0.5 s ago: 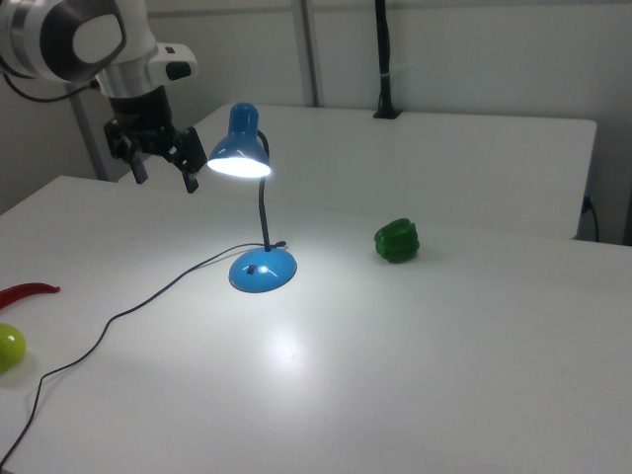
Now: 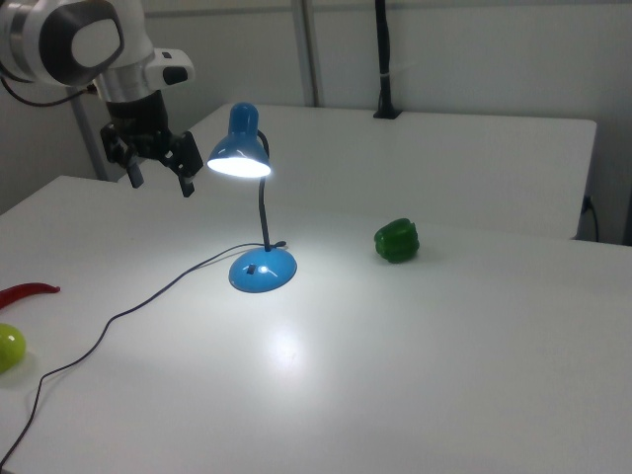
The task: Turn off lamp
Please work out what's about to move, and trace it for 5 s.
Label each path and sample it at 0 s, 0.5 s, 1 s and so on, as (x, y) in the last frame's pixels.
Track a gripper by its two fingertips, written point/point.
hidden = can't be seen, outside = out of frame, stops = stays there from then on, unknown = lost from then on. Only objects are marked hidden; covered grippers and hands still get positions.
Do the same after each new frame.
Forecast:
gripper: (189, 193)/(143, 186) (187, 196)/(146, 189) (169, 197)/(167, 197) (170, 219)/(169, 219) (191, 244)/(190, 244) (212, 252)/(211, 252) (232, 259)/(232, 259) (243, 260)/(243, 260) (248, 264)/(248, 264) (250, 268)/(250, 268) (250, 271)/(249, 271)

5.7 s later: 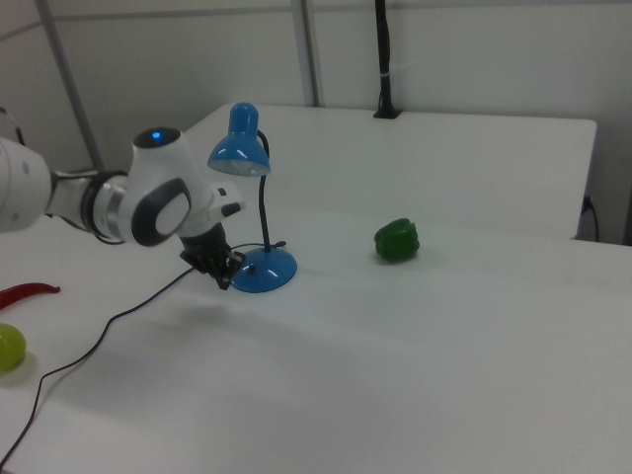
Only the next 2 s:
gripper: (230, 286)/(229, 286) (194, 286)/(163, 278) (166, 235)/(123, 221) (177, 193)/(135, 180) (181, 190)/(139, 177)

